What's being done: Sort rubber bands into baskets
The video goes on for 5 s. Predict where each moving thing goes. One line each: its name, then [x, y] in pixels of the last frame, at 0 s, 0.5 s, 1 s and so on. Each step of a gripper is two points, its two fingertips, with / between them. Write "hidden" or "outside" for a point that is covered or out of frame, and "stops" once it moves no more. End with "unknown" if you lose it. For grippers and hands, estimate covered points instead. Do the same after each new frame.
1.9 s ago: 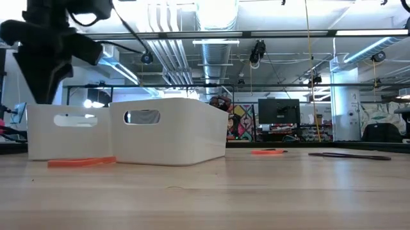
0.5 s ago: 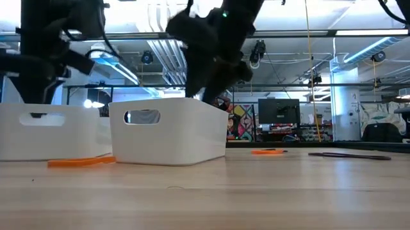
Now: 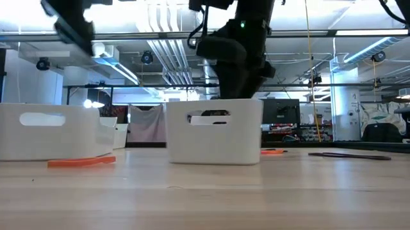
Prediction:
white plastic basket: [213, 132] [217, 132] [217, 132] [218, 127] [209, 123] [210, 132] stops
orange rubber band: [267, 152] [267, 152] [267, 152] [267, 152] [268, 150] [272, 123] [258, 81] hidden hidden hidden hidden
robot's left gripper: [93, 56]/[90, 47] [104, 35]/[93, 16] [85, 98]/[71, 87] [76, 96]/[63, 85] [73, 94]/[60, 83] [58, 72]/[44, 59] outside outside outside [84, 101]/[84, 101] [104, 136]/[99, 132]
robot's right gripper: [225, 109]/[236, 109] [272, 92]/[286, 91] [273, 138]/[290, 140] [278, 155]/[284, 155] [280, 150]/[281, 150] [273, 121]/[273, 121] [254, 63]/[254, 63] [217, 86]/[217, 86] [204, 84]/[215, 90] outside outside

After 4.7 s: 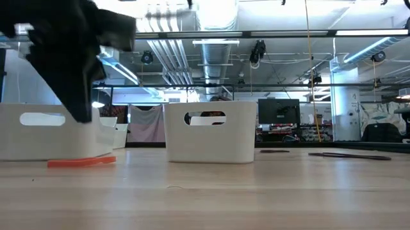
white plastic basket: [54, 132] [51, 132] [48, 132] stops
orange rubber band: [81, 162] [81, 162] [81, 162] [81, 162] [81, 162] [120, 131] [205, 117] [272, 162] [289, 176] [286, 176] [283, 176]
robot's left gripper: [89, 123]/[86, 122] [107, 143]/[101, 140] [114, 145]/[107, 146] [114, 160]/[104, 166] [107, 171]/[106, 171] [108, 131]/[108, 131] [235, 75]/[235, 75] [300, 132]/[302, 131] [182, 126]/[169, 135] [146, 132]/[134, 145] [156, 152]/[153, 164]
robot's right gripper: outside outside outside outside outside outside outside outside [287, 35]/[286, 63] [277, 141]/[273, 141] [298, 191]/[292, 185]

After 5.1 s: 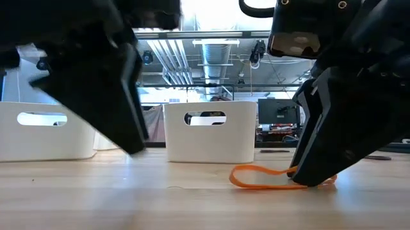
orange rubber band: [283, 176] [255, 153] [228, 131] hidden hidden hidden hidden hidden hidden hidden hidden
orange rubber band: hidden hidden hidden hidden hidden hidden hidden [208, 155] [180, 195] [171, 190] [169, 176]
robot's left gripper: [147, 140]/[143, 151] [92, 54]/[88, 37] outside outside outside outside [48, 120]/[48, 120] [217, 156]/[218, 156] [160, 165]/[168, 157] [118, 128]/[119, 120] [56, 100]/[48, 87]
robot's right gripper: [299, 190]/[295, 185] [216, 30]/[216, 31] [202, 83]/[203, 83] [226, 125]/[229, 125] [187, 31]/[199, 40] outside outside outside/[314, 35] [218, 130]/[227, 135] [163, 183]/[188, 174] [184, 185]/[190, 182]

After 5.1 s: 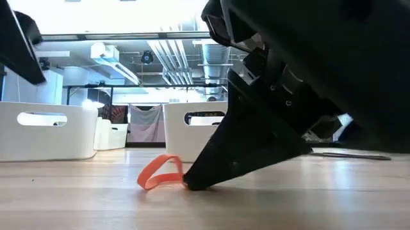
orange rubber band: [169, 172] [172, 70] [198, 102] hidden hidden hidden hidden hidden hidden hidden hidden
orange rubber band: hidden hidden hidden hidden hidden hidden hidden [208, 82] [216, 126] [228, 185] [228, 185]
orange rubber band: hidden hidden hidden hidden hidden hidden hidden [213, 84] [219, 126] [228, 181] [228, 181]
dark purple rubber band: hidden hidden hidden hidden hidden hidden hidden [201, 112] [227, 145] [262, 190] [262, 190]
robot's left gripper: [42, 83]/[31, 68] [5, 31]/outside outside outside outside outside outside [144, 49]/[144, 48] [262, 98]/[268, 91] [134, 146]/[139, 149] [26, 175]/[19, 179]
robot's right gripper: [186, 173]/[188, 173] [176, 29]/[176, 30] [199, 99]/[199, 99] [212, 121]/[218, 122] [193, 19]/[204, 30] outside/[205, 3] outside outside [358, 7]/[344, 30] [277, 108]/[279, 115] [198, 105]/[208, 112]

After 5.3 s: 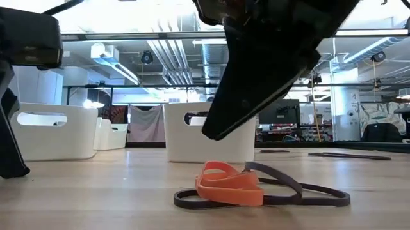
orange rubber band: [228, 185] [222, 187] [220, 192] [220, 192] [222, 184] [224, 177] [217, 95] [207, 64] hidden hidden hidden
orange rubber band: [228, 181] [227, 181] [220, 184] [215, 186] stops
dark purple rubber band: [262, 190] [263, 191] [261, 195] [260, 196] [261, 194] [261, 192] [261, 197] [261, 204] stops
robot's left gripper: [8, 183]/[3, 183] [12, 181]/[7, 180] [12, 181]/[8, 180] [17, 179]/[14, 177] [18, 180]/[14, 178] [14, 185]/[10, 183] [13, 186]/[8, 182] [14, 178]/[7, 165] outside [15, 179]/[7, 163] [29, 184]/[23, 172]
robot's right gripper: [203, 120]/[207, 123] [213, 147]/[216, 148] [204, 140]/[206, 143] [199, 139]/[201, 143] [180, 158]/[184, 161] [176, 141]/[178, 145] [169, 59]/[169, 59] [213, 52]/[213, 52] [213, 127]/[214, 127] [199, 100]/[207, 103] outside/[167, 7]

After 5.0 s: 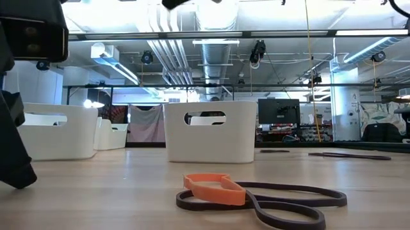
orange rubber band: [215, 188] [215, 188] [210, 188] [206, 141] [202, 70] hidden hidden hidden hidden hidden hidden
robot's left gripper: [29, 184]/[23, 172] [22, 186]/[14, 173] [18, 189]/[8, 175] [28, 184]/[22, 171] [27, 183]/[19, 170] [22, 187]/[14, 176] [34, 185]/[27, 174] [51, 182]/[44, 175] [33, 191]/[17, 184] [3, 195]/outside [4, 195]/outside
robot's right gripper: outside/[167, 7] [192, 152]/[191, 148] [194, 181]/[193, 177] [189, 101]/[189, 101] [190, 78]/[191, 78] [225, 140]/[225, 140] [211, 72]/[215, 77] outside outside outside outside

